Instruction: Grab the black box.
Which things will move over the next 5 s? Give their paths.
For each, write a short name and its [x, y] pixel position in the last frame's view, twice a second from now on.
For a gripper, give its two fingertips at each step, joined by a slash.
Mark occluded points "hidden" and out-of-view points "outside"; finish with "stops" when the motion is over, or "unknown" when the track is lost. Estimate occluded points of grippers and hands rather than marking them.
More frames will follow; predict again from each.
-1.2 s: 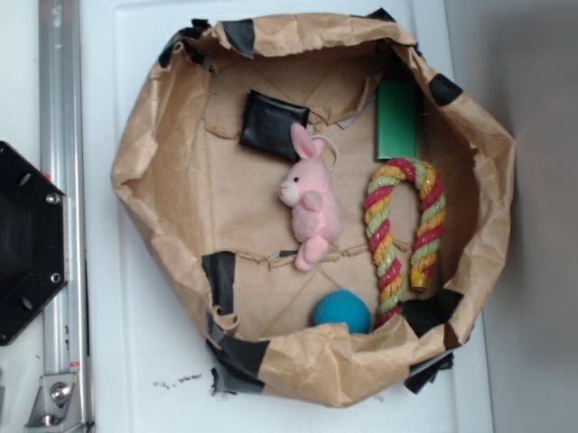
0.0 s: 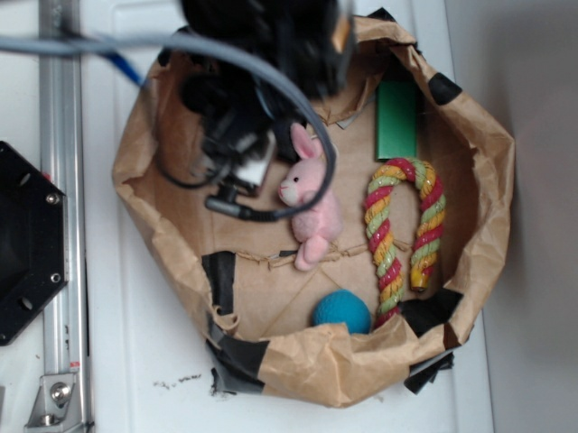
black box: [274, 126] hidden [274, 126] [284, 134] [303, 148] [313, 145] [319, 143] [319, 143] [321, 146] [324, 148] [325, 148]
pink plush bunny: [312, 200] [312, 200] [312, 200] [323, 203] [341, 208] [339, 203] [337, 200] [337, 200] [342, 205] [347, 210] [347, 209]
black robot gripper: [233, 113]/[294, 135] [238, 132]/[293, 153] [238, 131]/[289, 150] [256, 121]/[310, 143] [278, 130]/[341, 152] [265, 125]/[323, 146] [255, 121]/[308, 140] [267, 132]/[322, 143] [294, 144]/[351, 152] [307, 145]/[366, 159] [310, 145]/[368, 160]

